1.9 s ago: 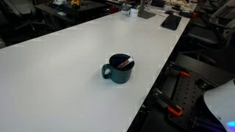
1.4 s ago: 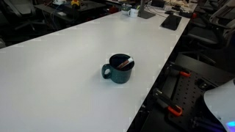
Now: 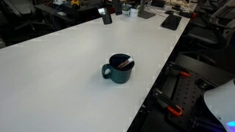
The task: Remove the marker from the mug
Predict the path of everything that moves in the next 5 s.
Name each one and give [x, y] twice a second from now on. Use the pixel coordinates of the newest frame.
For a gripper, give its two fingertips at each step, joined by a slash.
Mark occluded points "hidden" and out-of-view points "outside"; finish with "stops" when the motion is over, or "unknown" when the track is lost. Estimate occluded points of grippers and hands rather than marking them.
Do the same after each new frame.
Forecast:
gripper: [118, 15]/[108, 23] [116, 27]/[108, 38] [111, 38]/[105, 51] [115, 49]/[110, 62] [126, 51]/[122, 62] [133, 50]/[131, 61] [129, 49]/[129, 60] [123, 55]/[123, 63] [124, 61]/[124, 64] [124, 63]/[124, 64] [124, 59]/[124, 67]

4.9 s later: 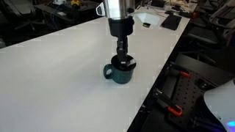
red and white marker: [125, 66] [126, 65] [126, 64] [126, 64] [126, 64] [126, 64] [126, 64] [126, 64] [126, 64] [127, 62] [130, 47]
gripper: [124, 59]/[124, 66] [124, 55]/[123, 67] [124, 58]/[123, 67] [123, 57]/[123, 66] [123, 53]/[122, 62] [124, 55]/[123, 61] [125, 57]/[125, 63] [128, 59]/[127, 66] [129, 62]/[129, 64] [130, 61]/[129, 64] [133, 49]/[132, 51]

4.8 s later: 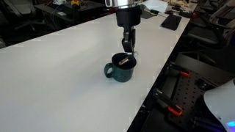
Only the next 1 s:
red and white marker: [128, 59] [133, 29] [141, 19]
gripper: [131, 56]/[130, 59] [137, 28]/[135, 30] [152, 10]/[150, 12]

